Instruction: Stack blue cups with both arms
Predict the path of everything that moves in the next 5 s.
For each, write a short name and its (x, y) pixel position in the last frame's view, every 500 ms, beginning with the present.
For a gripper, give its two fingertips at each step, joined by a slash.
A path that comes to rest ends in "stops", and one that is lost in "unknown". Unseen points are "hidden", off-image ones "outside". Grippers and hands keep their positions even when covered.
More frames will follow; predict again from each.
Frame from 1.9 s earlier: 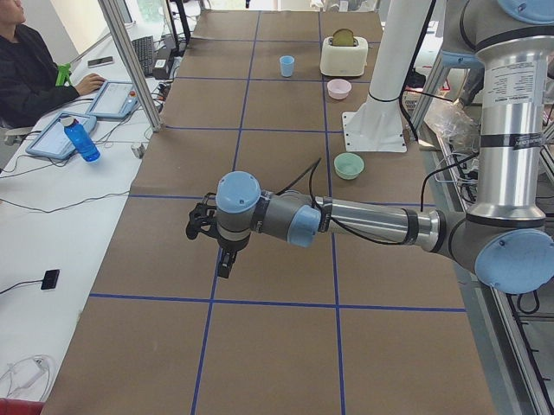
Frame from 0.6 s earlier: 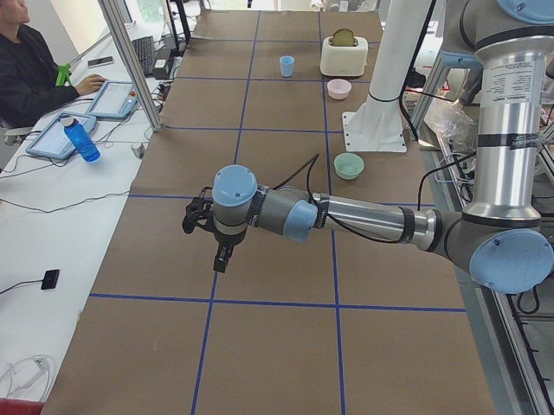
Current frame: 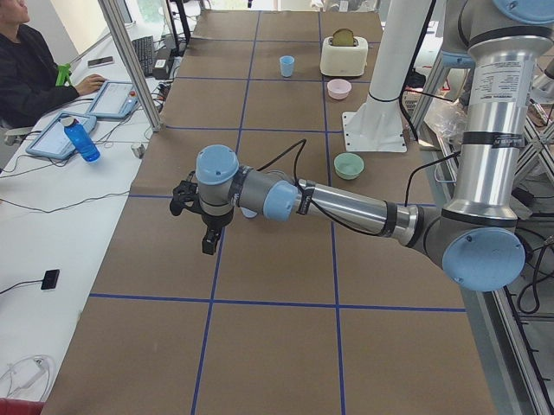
light blue cup: (249, 204) (249, 204) (249, 204) (249, 204) (249, 204) (249, 204) (249, 204) (248, 198) (247, 188) (245, 178) (246, 156)
robot's left gripper: (213, 252)/(224, 225) (217, 226)/(226, 202) (222, 216)/(229, 194) (227, 213)/(234, 194) (236, 215)/(242, 195) (239, 217)/(245, 197) (242, 218)/(248, 200) (243, 216)/(247, 204) (245, 209)/(245, 209) (243, 192)/(243, 191) (239, 154)/(239, 153)
robot's right gripper: (251, 8)/(250, 1) (249, 7)/outside (250, 6)/outside (250, 5)/outside (250, 5)/outside (250, 5)/outside (250, 5)/outside (250, 5)/outside (250, 5)/outside (252, 7)/(253, 1) (263, 20)/(262, 13)

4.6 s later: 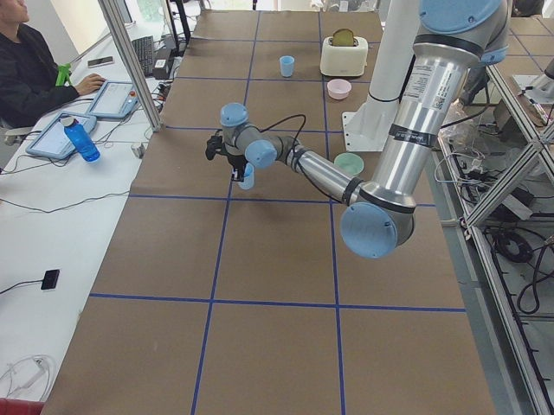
light blue cup: (245, 176) (246, 152) (247, 128) (248, 119) (249, 114) (249, 115) (249, 115) (250, 115) (251, 115) stops
robot's left gripper: (242, 185)/(242, 184) (240, 148)/(240, 148) (246, 130)/(246, 129) (248, 119)/(248, 119) (249, 117)/(249, 117) (250, 118)/(250, 118) stops
robot's right gripper: (254, 9)/(254, 3) (264, 22)/(263, 16) (270, 37)/(269, 31) (280, 45)/(278, 39) (285, 55)/(283, 48) (288, 59)/(287, 51) (289, 60)/(287, 52) (289, 61)/(286, 53) (288, 62)/(286, 55) (287, 60)/(287, 60) (279, 55)/(279, 55)

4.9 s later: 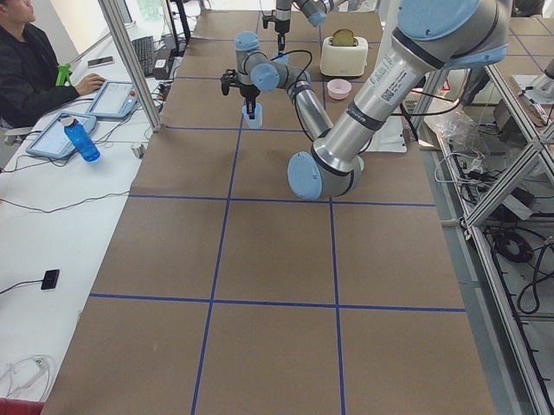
light blue cup: (253, 116) (260, 118) (268, 121) (272, 122) stops
light blue cup: (280, 62) (270, 57) (260, 51) (255, 48) (253, 48) (252, 47) (256, 60) (263, 78) (268, 93) (269, 98) (270, 103)
robot's left gripper: (252, 119)/(252, 119) (262, 121)/(262, 120) (271, 124)/(271, 123) (273, 125)/(273, 125) (273, 126)/(273, 124) (268, 122)/(268, 108) (241, 139)/(247, 121) (222, 171)/(233, 153) (217, 188)/(230, 168) (208, 194)/(220, 171) (206, 195)/(218, 172)
robot's right gripper: (282, 58)/(282, 57) (266, 48)/(266, 48) (258, 43)/(258, 43) (257, 42)/(257, 42) (257, 42)/(257, 42) (255, 42)/(255, 41) (260, 58)/(260, 57) (270, 77)/(271, 77) (271, 91)/(271, 90) (271, 97)/(271, 96) (272, 100)/(272, 100)

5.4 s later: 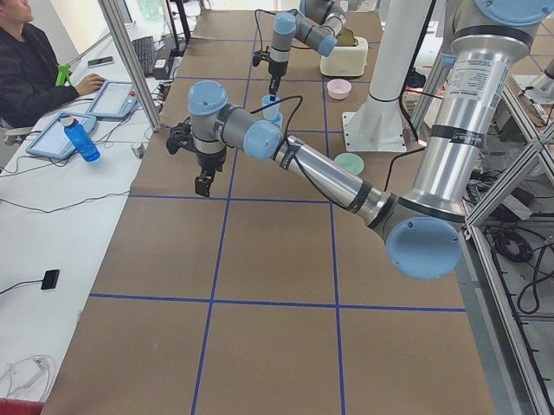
light blue cup: (270, 107) (273, 108) (274, 110) (274, 116) stops
robot's left gripper: (206, 195)/(218, 172) (206, 195)/(218, 172) (207, 196)/(219, 173) (207, 196)/(219, 173) (207, 197)/(219, 174) (208, 200)/(220, 177) (207, 211)/(220, 187) (207, 223)/(220, 198) (215, 249)/(228, 220) (221, 266)/(233, 236) (222, 272)/(234, 242)
robot's right gripper: (273, 101)/(274, 100) (276, 101)/(276, 101) (277, 103)/(277, 103) (277, 104)/(278, 103) (275, 104)/(278, 96) (256, 83)/(259, 74) (243, 45)/(243, 36) (250, 23)/(248, 14) (257, 19)/(254, 11) (256, 19)/(254, 11) (257, 13)/(256, 6)

